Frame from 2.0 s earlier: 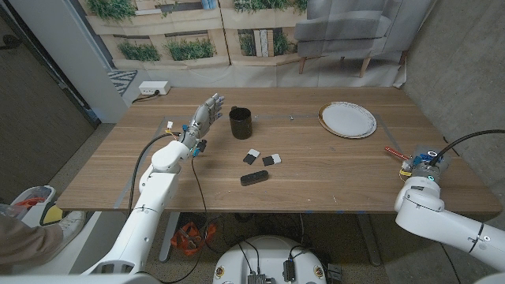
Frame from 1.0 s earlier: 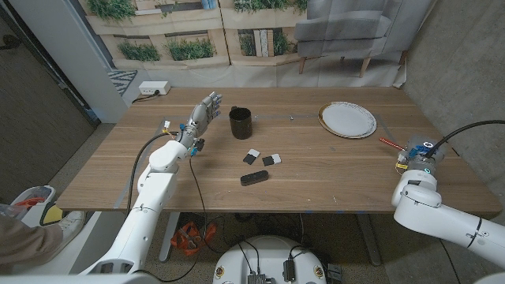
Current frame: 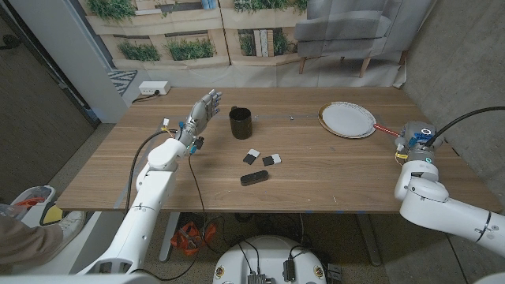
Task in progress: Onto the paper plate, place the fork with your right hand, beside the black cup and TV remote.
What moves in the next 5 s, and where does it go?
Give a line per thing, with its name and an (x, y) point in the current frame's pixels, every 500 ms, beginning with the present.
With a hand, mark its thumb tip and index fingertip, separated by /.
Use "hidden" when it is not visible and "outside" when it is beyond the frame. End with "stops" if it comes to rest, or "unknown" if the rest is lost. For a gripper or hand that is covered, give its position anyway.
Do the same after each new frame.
fork with red handle: (395, 133) (393, 127) (390, 121) (386, 116) (381, 112) (377, 109) (372, 106) (368, 104) (364, 103) (360, 102) (357, 100)
right robot hand: (398, 137)/(402, 133) (396, 131)/(400, 127) (392, 125)/(397, 120) (389, 120)/(394, 115) (384, 116)/(389, 111) (379, 113)/(384, 108) (374, 109)/(379, 105) (369, 107)/(375, 103) (366, 106)/(371, 102) (362, 105)/(367, 101) (359, 104)/(364, 100)

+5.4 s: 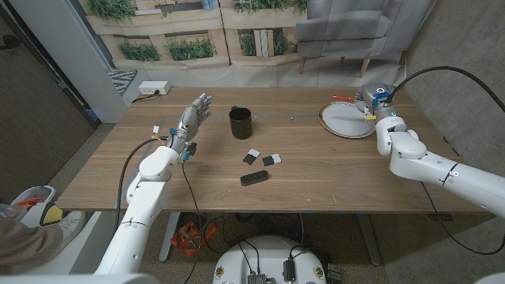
fork with red handle: (354, 99) (350, 99) (348, 99) (347, 100) (347, 102) (347, 105) (347, 108) (346, 109) (345, 112) stops
right robot hand: (356, 103)/(361, 99) (352, 102)/(357, 98) (350, 102)/(354, 98) (348, 103)/(353, 99) (348, 105)/(353, 101) (349, 108)/(353, 104) (349, 110)/(353, 106) (348, 112)/(352, 108) (347, 114)/(351, 110) stops

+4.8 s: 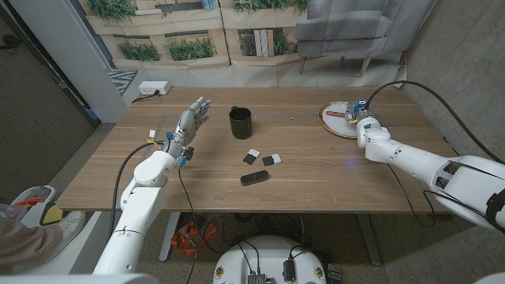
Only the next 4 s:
right robot hand: (346, 117)/(350, 114) (345, 118)/(350, 114) (345, 118)/(349, 112) (345, 117)/(349, 109) (345, 112)/(349, 105) (342, 106)/(348, 102) (343, 100)/(348, 97) (339, 95)/(346, 93) (335, 91)/(345, 90)

